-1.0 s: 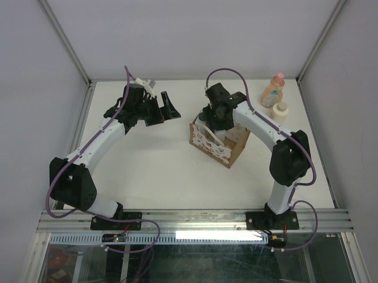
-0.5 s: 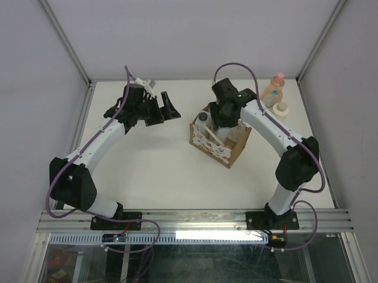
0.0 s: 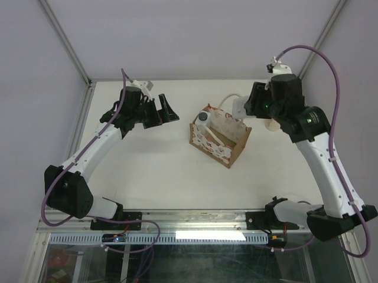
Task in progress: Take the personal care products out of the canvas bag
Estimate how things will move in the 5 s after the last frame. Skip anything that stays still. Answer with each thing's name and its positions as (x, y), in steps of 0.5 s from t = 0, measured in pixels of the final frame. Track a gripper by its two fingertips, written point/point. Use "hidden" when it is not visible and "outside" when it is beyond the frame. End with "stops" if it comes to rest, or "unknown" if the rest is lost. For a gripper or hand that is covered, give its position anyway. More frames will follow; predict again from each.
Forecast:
white bottle with dark cap: (245, 107) hidden hidden (280, 132) stops
robot's right gripper: (247, 105)/(258, 106) (270, 121)/(282, 122) (279, 131)/(289, 135) (280, 127)/(289, 131) (278, 125)/(291, 130) (277, 115)/(296, 123) (231, 115)/(248, 120) (200, 117)/(217, 121) (195, 122)/(213, 126) (196, 122)/(212, 124) (203, 126)/(216, 125)

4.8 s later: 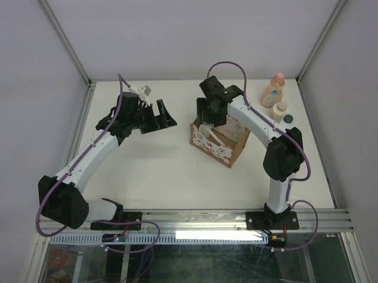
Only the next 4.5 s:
white bottle with dark cap: (206, 126) (206, 126) (210, 124) (231, 119) (261, 118) (279, 138) (283, 148) (285, 146) stops
robot's left gripper: (159, 128)/(176, 123) (160, 128)/(176, 123) (160, 128)/(176, 123) (161, 127)/(177, 121) (165, 129)/(181, 124) (166, 129)/(182, 124) (165, 127)/(182, 122) (162, 127)/(179, 122) (153, 124)/(172, 119) (131, 98)/(153, 92)
robot's right gripper: (200, 125)/(214, 125) (201, 128)/(214, 127) (202, 127)/(212, 126) (227, 108)/(237, 111) (261, 114)/(272, 117) (272, 144)/(283, 148) (283, 143)/(293, 148) (283, 141)/(292, 147) (281, 132)/(301, 143) (267, 101)/(290, 102)

